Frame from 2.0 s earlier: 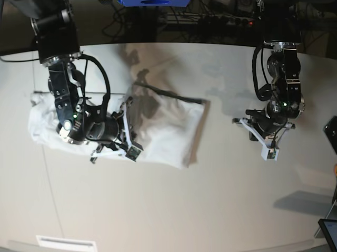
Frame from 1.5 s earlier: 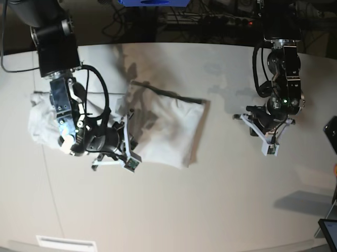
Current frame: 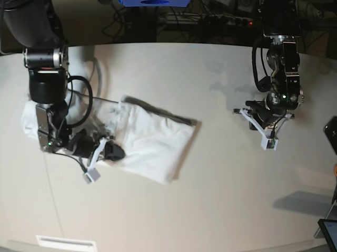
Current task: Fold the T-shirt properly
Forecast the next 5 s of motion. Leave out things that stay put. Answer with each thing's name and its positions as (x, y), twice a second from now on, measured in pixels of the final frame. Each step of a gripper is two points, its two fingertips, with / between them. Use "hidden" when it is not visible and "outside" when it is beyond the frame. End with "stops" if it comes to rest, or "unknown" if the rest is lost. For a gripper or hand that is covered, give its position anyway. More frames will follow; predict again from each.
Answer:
white T-shirt: (110, 135) (105, 130) (100, 125) (95, 121) (99, 119) (103, 118) (107, 116) stops
robot's left gripper: (249, 123)/(249, 123) (249, 123)/(249, 123) (239, 127)/(239, 127) (181, 163)/(181, 163) (152, 143)/(152, 143) (165, 131)/(165, 131) (183, 144)/(183, 144) (191, 140)/(190, 140) (215, 139)/(215, 139) (230, 128)/(230, 128) (208, 121)/(208, 121)
robot's right gripper: (119, 147)/(119, 148) (120, 145)/(119, 145) (115, 138)/(114, 139) (99, 160)/(99, 161) (33, 143)/(32, 143) (11, 128)/(7, 128) (19, 116)/(5, 111) (16, 112)/(8, 105) (25, 110)/(16, 103) (40, 115)/(32, 110) (47, 113)/(40, 108)

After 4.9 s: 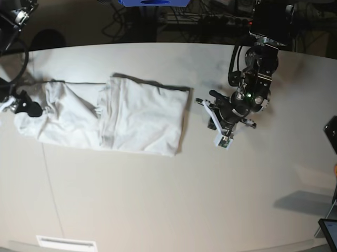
white T-shirt: (107, 116) (107, 116) (96, 122) (88, 122) (87, 122) (91, 120) (100, 117) (107, 116) (109, 115) stops
robot's left gripper: (210, 122)/(210, 122) (203, 120)/(203, 120) (185, 119)/(185, 119) (161, 126)/(161, 126) (146, 126)/(146, 126) (141, 127)/(141, 126) (143, 126)/(143, 126) (148, 127)/(148, 127) (148, 129)/(148, 129) (211, 135)/(211, 135) (211, 132)/(211, 132)
robot's right gripper: (43, 113)/(36, 108) (51, 109)/(48, 107) (40, 126)/(39, 126) (44, 126)/(43, 126) (50, 131)/(49, 131) (72, 126)/(71, 126) (96, 119)/(95, 119) (101, 119)/(100, 118) (142, 116)/(133, 116) (138, 134)/(131, 131) (122, 136)/(120, 135)

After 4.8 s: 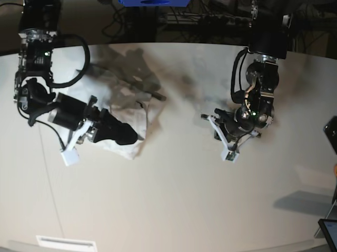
white T-shirt: (110, 113) (110, 113) (110, 113) (111, 116) (116, 125) (123, 135) (127, 142) (127, 142) (127, 142) (127, 142) (127, 145)
robot's left gripper: (215, 132)/(215, 132) (214, 123)/(214, 123) (207, 110)/(207, 110) (204, 106)/(204, 106) (204, 104)/(204, 104) (206, 100)/(206, 100) (188, 120)/(188, 120) (167, 136)/(167, 136) (177, 115)/(177, 115) (184, 121)/(184, 121) (171, 143)/(171, 143)
robot's right gripper: (138, 136)/(131, 132) (102, 118)/(101, 118) (98, 107)/(98, 107) (120, 100)/(120, 100) (134, 113)/(134, 113) (146, 133)/(145, 132) (134, 165)/(134, 165) (43, 148)/(43, 148) (48, 168)/(48, 168) (74, 172)/(74, 172) (75, 162)/(75, 162)

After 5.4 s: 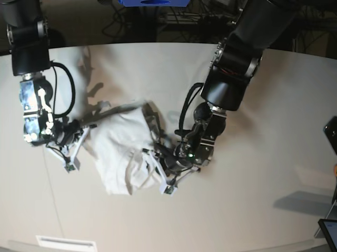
robot's left gripper: (156, 162)/(156, 162) (136, 175)/(136, 175) (156, 187)/(156, 187) (158, 156)/(158, 156) (136, 143)/(136, 143) (140, 133)/(140, 133) (143, 135)/(143, 135) (139, 156)/(139, 156) (191, 168)/(191, 168) (224, 142)/(224, 142) (233, 129)/(233, 129)
robot's right gripper: (85, 138)/(85, 138) (91, 126)/(90, 126) (56, 142)/(56, 142) (90, 142)/(89, 142) (96, 131)/(95, 131) (106, 122)/(105, 122) (108, 124)/(108, 124) (109, 136)/(109, 136) (98, 152)/(97, 152) (108, 148)/(108, 149) (108, 158)/(108, 158)

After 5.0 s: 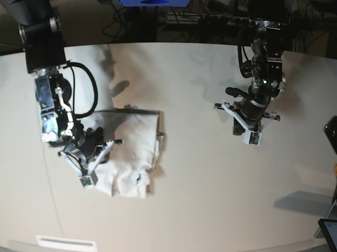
white T-shirt: (124, 152) (124, 152) (119, 154) (114, 155) (111, 154) (109, 151) stops
robot's left gripper: (233, 129)/(233, 129) (232, 128)/(232, 128) (232, 128)/(232, 128) (232, 128)/(232, 128) (232, 128)/(232, 128) (223, 143)/(223, 143) (204, 106)/(204, 106) (197, 62)/(197, 61) (197, 13)/(197, 13) outside outside
robot's right gripper: (108, 158)/(108, 158) (115, 162)/(114, 162) (123, 146)/(123, 146) (106, 146)/(105, 146) (104, 146)/(104, 146) (101, 156)/(101, 156) (92, 110)/(92, 110) (71, 56)/(71, 56) (94, 7)/(94, 7) outside (102, 16)/(102, 16)

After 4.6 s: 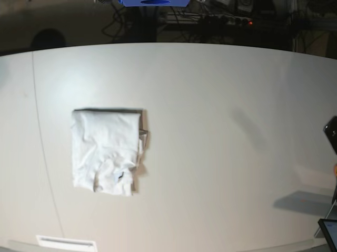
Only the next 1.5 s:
robot's left gripper: outside (179, 1)/(179, 1) (184, 7)/(184, 7) (183, 10)/(183, 10)
robot's right gripper: (109, 0)/(109, 0) (101, 18)/(101, 18) (104, 23)/(104, 23) (107, 24)/(107, 24)

